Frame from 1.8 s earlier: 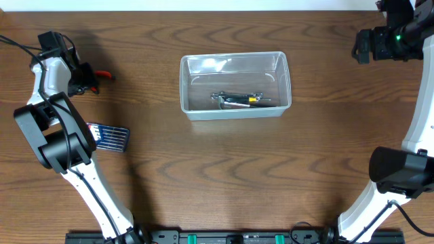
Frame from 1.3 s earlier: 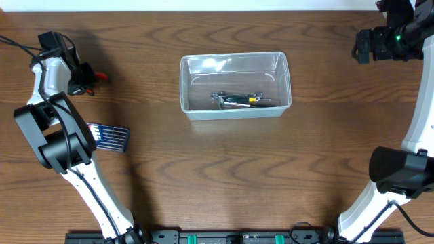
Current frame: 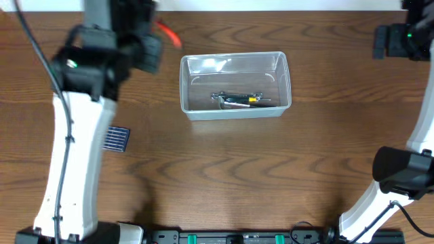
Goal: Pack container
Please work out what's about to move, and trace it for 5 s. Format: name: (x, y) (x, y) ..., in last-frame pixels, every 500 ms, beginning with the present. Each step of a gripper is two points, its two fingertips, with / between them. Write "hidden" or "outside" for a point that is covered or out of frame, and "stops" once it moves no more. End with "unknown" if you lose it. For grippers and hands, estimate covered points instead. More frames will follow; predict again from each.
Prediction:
red-handled pliers: (155, 35) (220, 60) (220, 77) (212, 82) (202, 86) (191, 90) stops
clear plastic container: (235, 85) (235, 85) (235, 85) (232, 86) (226, 86) (220, 86) stops
silver wrench: (237, 96) (237, 96) (237, 96) (235, 96) (230, 96) (226, 96) stops
black and yellow screwdriver: (247, 100) (247, 100) (247, 100) (244, 100) (240, 100) (236, 101) stops
small black-handled hammer: (245, 104) (245, 104) (245, 104) (242, 105) (237, 105) (232, 106) stops
robot's left gripper: (148, 40)/(148, 41) (208, 60)/(208, 61) (210, 77)/(211, 77) (191, 89)/(192, 89) (185, 86)/(188, 86) (172, 81)/(199, 86) (70, 101)/(106, 75) (75, 142)/(83, 107) (84, 153)/(93, 122) (92, 153)/(104, 126) (96, 151)/(108, 124)
robot's right gripper: (377, 50)/(419, 53) (401, 55)/outside stops

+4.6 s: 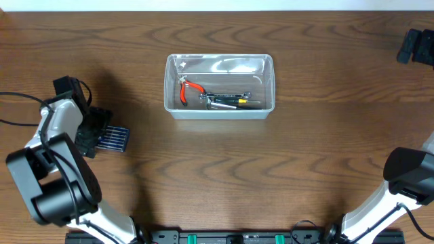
blue precision screwdriver set: (106, 137) (106, 137) (106, 137) (106, 137) (106, 137) (106, 138) (105, 137) (105, 135) (118, 107) hidden hidden
robot's left gripper: (93, 152)/(105, 124) (96, 151)/(108, 124) (96, 151)/(108, 124) (97, 149)/(107, 125) (97, 149)/(107, 125) (98, 147)/(107, 127) (99, 146)/(107, 128) (97, 142)/(105, 123) (103, 95)/(123, 84) (197, 32)/(217, 51) (233, 66)/(243, 85)

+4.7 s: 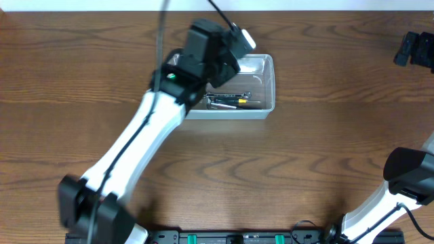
robot's left gripper: (220, 40)/(234, 61) (233, 74)/(242, 92) (230, 85)/(239, 102) (226, 77)/(238, 103) (200, 56)/(223, 84) (83, 80)/(127, 76) (84, 131)/(129, 125) (91, 158)/(135, 155) stops
robot's right gripper: (396, 59)/outside (396, 59)/outside (396, 61)/outside (396, 61)/outside (387, 61)/(425, 69) (340, 46)/(376, 45) (359, 80)/(403, 82) (327, 143)/(366, 142) (321, 167)/(358, 167) (331, 162)/(372, 162) (323, 136)/(362, 134)

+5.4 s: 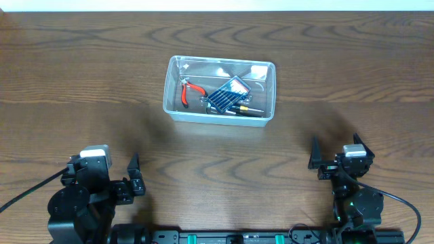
robot's left gripper: (92, 159)/(135, 155) (92, 159)/(135, 155) (92, 161)/(135, 157) (106, 157)/(146, 156) (115, 139)/(152, 139) (115, 139)/(152, 138) (115, 139)/(151, 138) (115, 139)/(151, 138) (110, 133)/(148, 131) (116, 138)/(152, 137) (119, 138)/(155, 138)

